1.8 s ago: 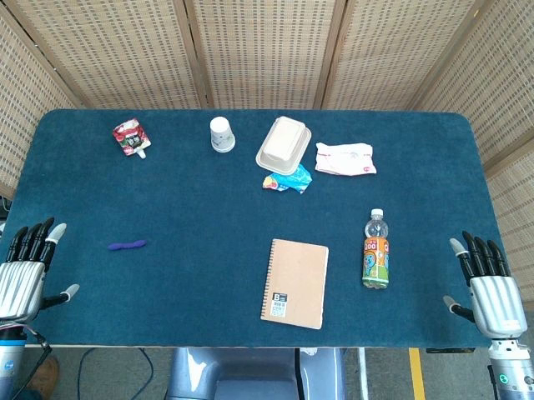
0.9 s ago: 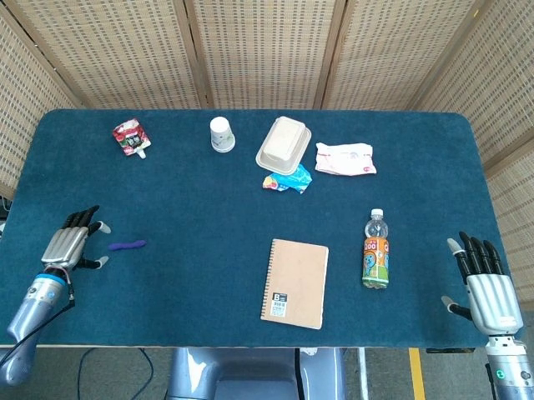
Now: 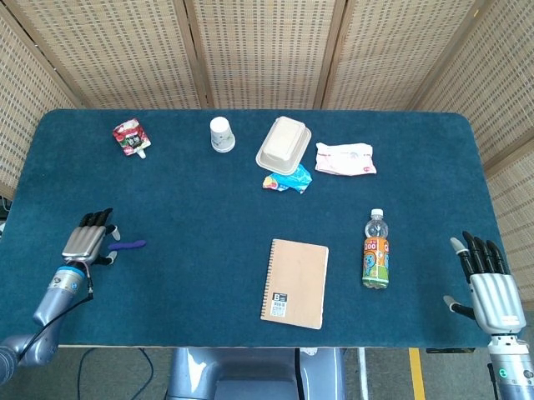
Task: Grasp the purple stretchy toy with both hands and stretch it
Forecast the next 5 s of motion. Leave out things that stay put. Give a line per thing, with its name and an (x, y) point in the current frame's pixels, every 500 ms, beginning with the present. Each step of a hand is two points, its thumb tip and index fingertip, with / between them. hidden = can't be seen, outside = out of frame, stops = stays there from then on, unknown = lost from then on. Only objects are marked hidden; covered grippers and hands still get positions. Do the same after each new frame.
purple stretchy toy: (128, 245) (128, 245) (128, 245) (129, 244) (133, 239) (159, 221) (218, 216) (262, 225) (281, 231) (284, 233) (284, 235)
left robot hand: (115, 252)/(118, 239) (114, 251)/(117, 240) (113, 249)/(116, 242) (113, 247)/(116, 240) (117, 241)/(120, 235) (147, 225)/(150, 218) (207, 219)/(212, 212) (249, 227)/(254, 221) (267, 232)/(272, 226) (270, 235)/(275, 228) (272, 237)/(277, 230)
right robot hand: (446, 298)/(453, 239) (446, 297)/(453, 239) (446, 297)/(453, 239) (445, 297)/(452, 239) (444, 296)/(450, 238) (433, 288)/(439, 230) (398, 266)/(399, 217) (360, 243)/(360, 208) (322, 245)/(318, 217) (301, 245)/(299, 225) (294, 243)/(294, 228)

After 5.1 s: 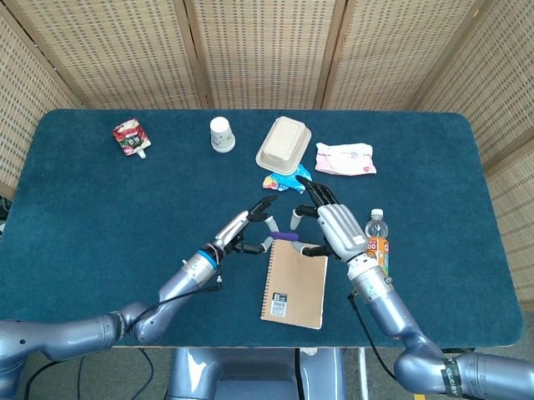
purple stretchy toy: (285, 236) (286, 236) (286, 236) (286, 234) (284, 232) (278, 223) (263, 204) (249, 196) (254, 199) (269, 206) (274, 229)
left robot hand: (272, 238)/(277, 231) (273, 238)/(277, 231) (273, 239)/(277, 232) (272, 238)/(275, 230) (265, 230)/(270, 224) (235, 213)/(240, 208) (156, 185)/(162, 181) (64, 168)/(70, 164) (24, 168)/(31, 164) outside outside
right robot hand: (293, 242)/(293, 228) (291, 242)/(293, 230) (291, 240)/(293, 232) (292, 239)/(295, 234) (295, 240)/(298, 235) (316, 236)/(319, 231) (369, 226)/(371, 222) (432, 223)/(435, 219) (465, 226)/(467, 222) outside outside

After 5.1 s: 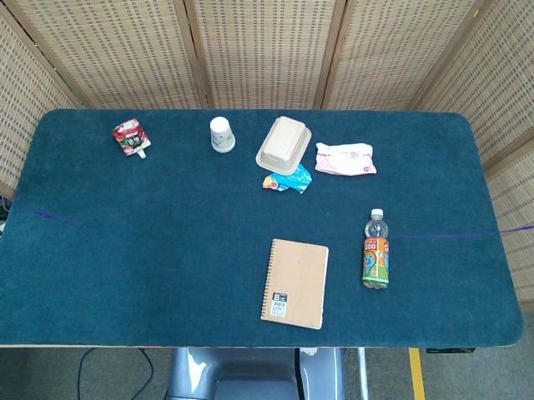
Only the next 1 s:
purple stretchy toy: (275, 234) (486, 247) (427, 222)
robot's left hand: outside outside (5, 161)
robot's right hand: outside outside (477, 188)

